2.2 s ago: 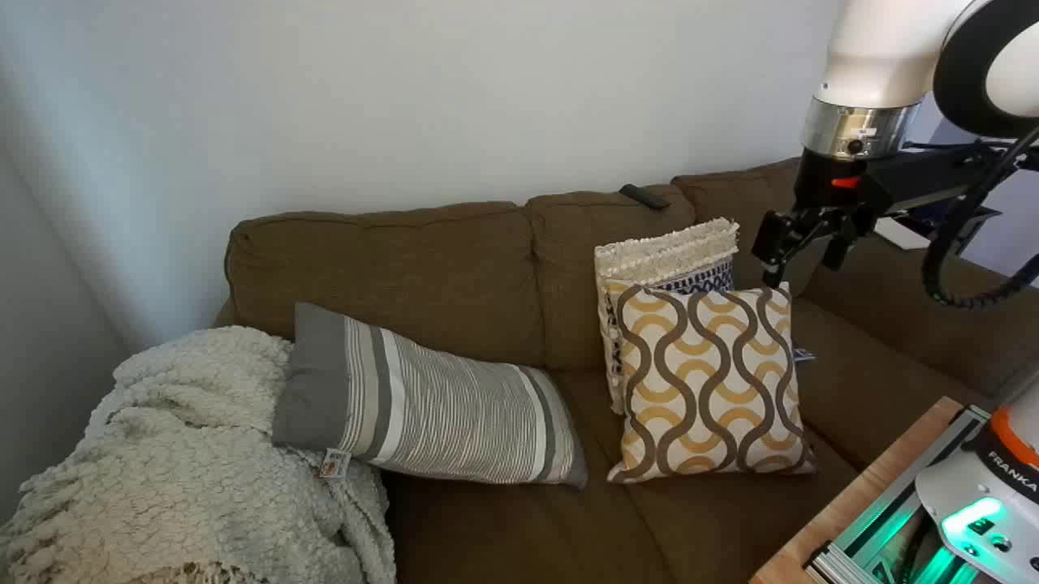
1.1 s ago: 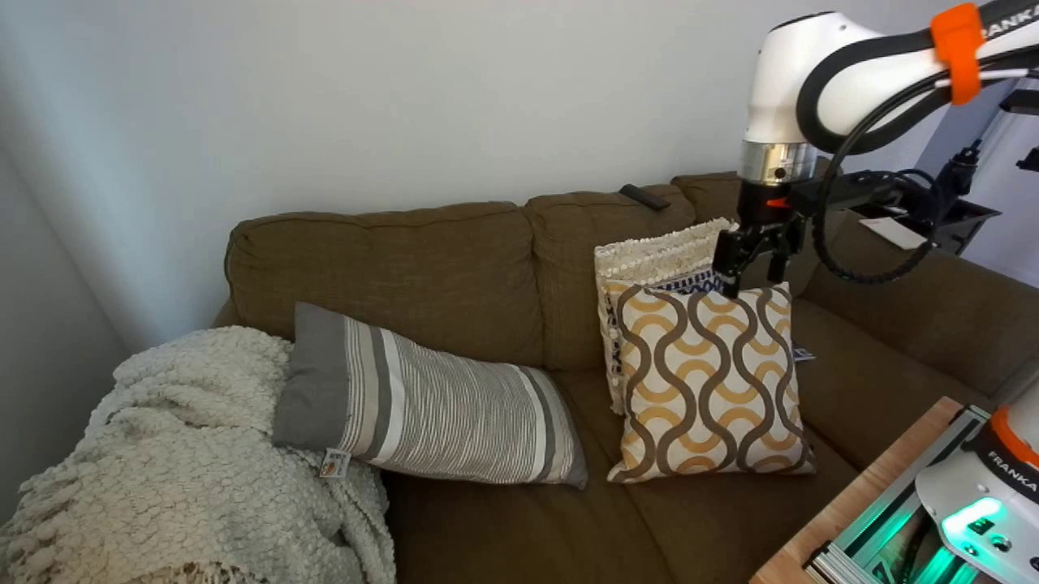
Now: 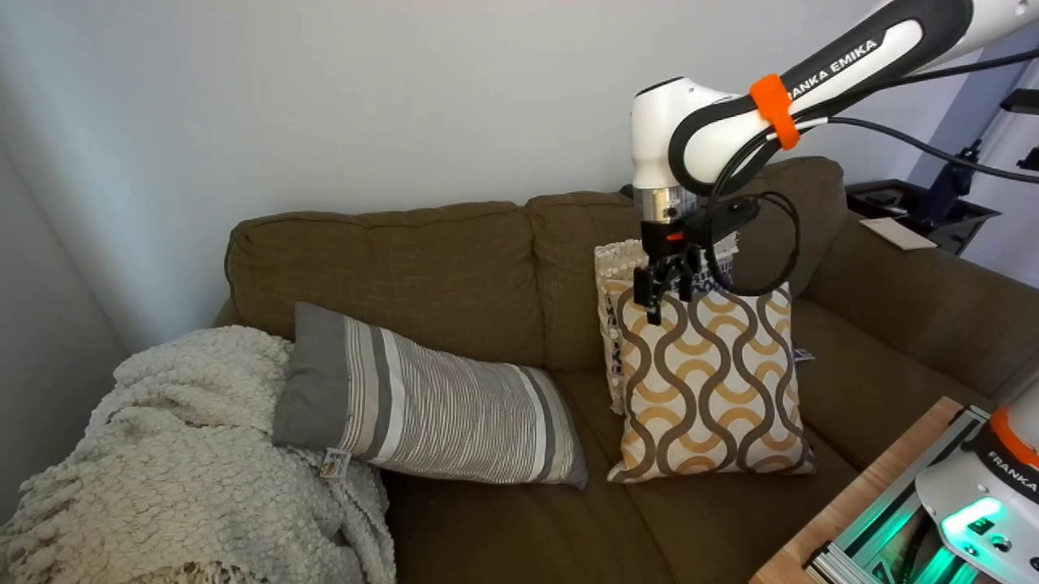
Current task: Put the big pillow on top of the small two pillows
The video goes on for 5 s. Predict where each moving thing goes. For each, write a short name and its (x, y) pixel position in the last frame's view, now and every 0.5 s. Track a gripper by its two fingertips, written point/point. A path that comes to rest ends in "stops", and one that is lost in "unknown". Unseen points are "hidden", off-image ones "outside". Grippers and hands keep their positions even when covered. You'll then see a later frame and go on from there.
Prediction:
black robot gripper: (654, 323)/(685, 300) (593, 322)/(607, 303) (536, 350)/(541, 331) (529, 352)/(534, 334) (512, 368)/(510, 346) (494, 389)/(481, 361) (478, 402)/(463, 373) (468, 406)/(458, 381) (460, 398)/(454, 378) (455, 381)/(451, 367) (450, 365)/(447, 355)

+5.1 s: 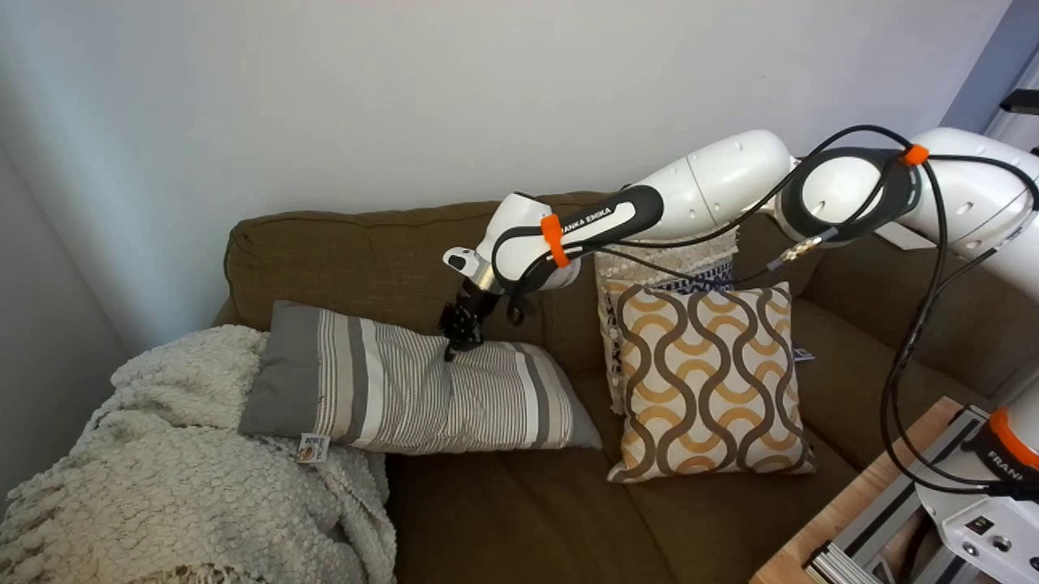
long grey striped pillow: (416, 386) (403, 342) (396, 241) (458, 214) (465, 205) (524, 155) (600, 133) (651, 148) (659, 171) (692, 206) (706, 240)
black robot gripper: (448, 360)/(446, 352) (434, 293)/(433, 285) (445, 205)/(442, 198) (472, 173)/(469, 167) (493, 165)/(489, 158) (554, 112)/(551, 106) (618, 87)/(614, 81) (657, 100)/(654, 94) (678, 124)/(675, 118) (713, 161)/(711, 154) (723, 205)/(720, 198)

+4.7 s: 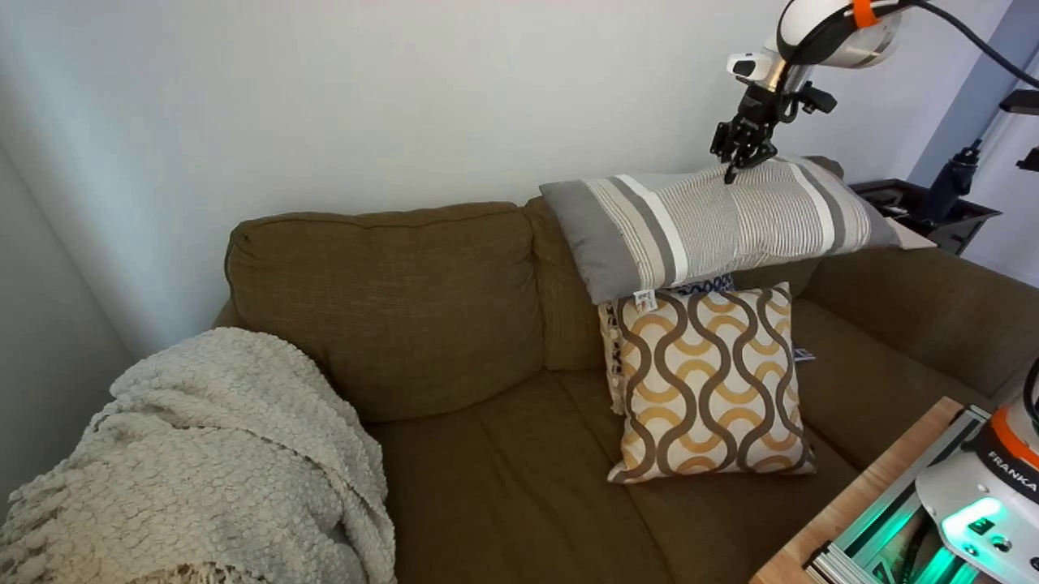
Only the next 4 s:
long grey striped pillow: (709, 225) (703, 253) (699, 266) (702, 263) (714, 253) (704, 260) (691, 267) stops
black robot gripper: (727, 183)/(726, 177) (718, 223)/(716, 217) (712, 242)/(711, 235) (714, 236)/(713, 230) (728, 216)/(725, 209) (729, 217)/(724, 210) (711, 233)/(705, 225) (712, 204)/(703, 190) (714, 182)/(705, 156)

